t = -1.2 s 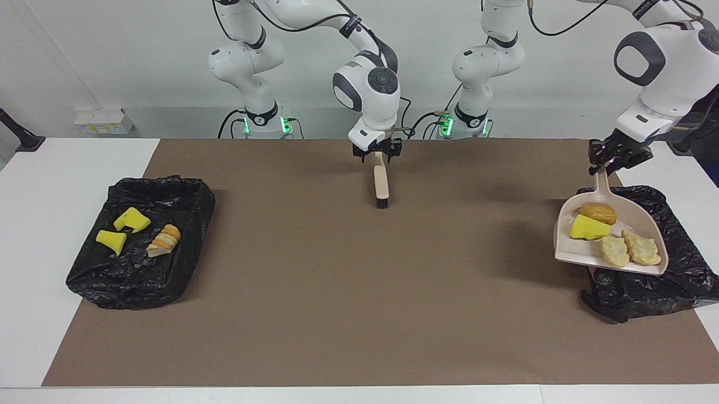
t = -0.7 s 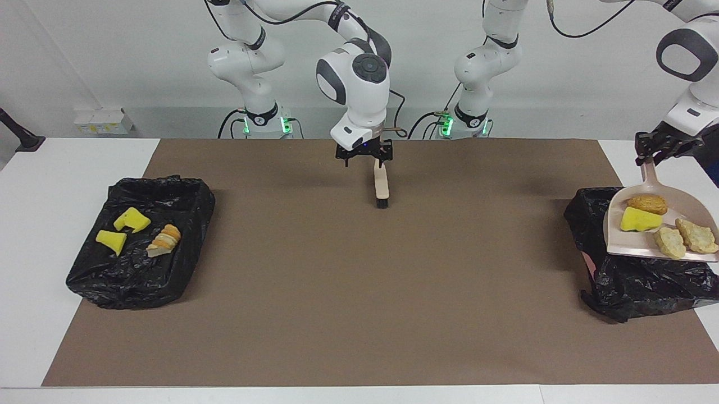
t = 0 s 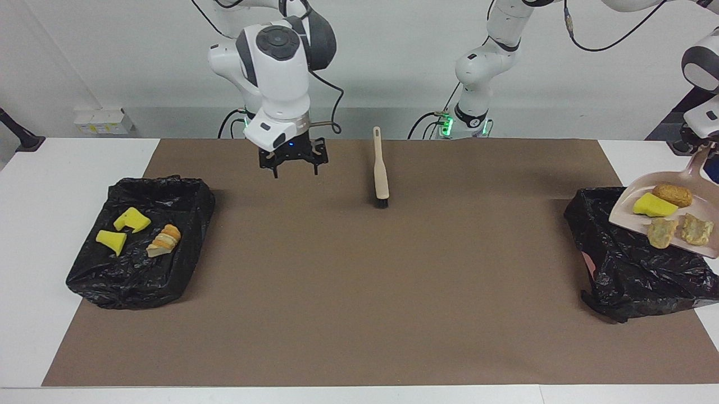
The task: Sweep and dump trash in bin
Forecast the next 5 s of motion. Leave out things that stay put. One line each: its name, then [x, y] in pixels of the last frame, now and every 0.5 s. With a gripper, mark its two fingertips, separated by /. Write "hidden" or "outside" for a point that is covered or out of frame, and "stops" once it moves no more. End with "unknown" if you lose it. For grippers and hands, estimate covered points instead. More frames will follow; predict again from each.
beige dustpan: [673, 209] [689, 218] [701, 220] [689, 232] [658, 248] [627, 265] [509, 269] [416, 279] [392, 287] stops
yellow sponge piece: [654, 205] [630, 223] [631, 222] [636, 225] [642, 232] [649, 239] stops
brown bread roll: [672, 195] [650, 218] [658, 225] hidden hidden hidden [646, 279] stops
striped croissant piece: [662, 232] [623, 243] [621, 244] hidden hidden hidden [619, 244] stops
striped croissant piece: [695, 230] [658, 251] [648, 251] hidden hidden hidden [645, 251] stops
robot's left gripper: [714, 150]/outside outside outside outside outside [623, 195]/[639, 197] [488, 208]/[501, 207] [395, 222]/[406, 222] [379, 235]/[390, 235] [379, 233]/[389, 233] [382, 227]/[411, 226]
robot's right gripper: [244, 176]/[282, 170] [189, 165]/[230, 162] [174, 153]/[215, 151] stops

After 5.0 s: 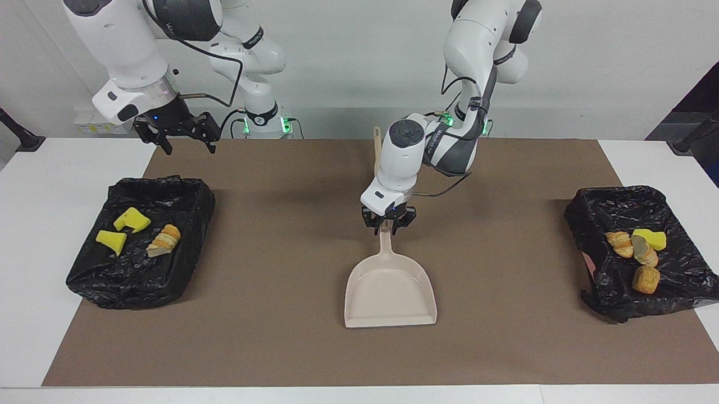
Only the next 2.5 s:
robot's left gripper: [381, 228]/[408, 228] [456, 206]/[491, 201] [529, 188]/[566, 185] [558, 150]/[596, 147] [561, 136]/[601, 134] [559, 131]/[598, 129]

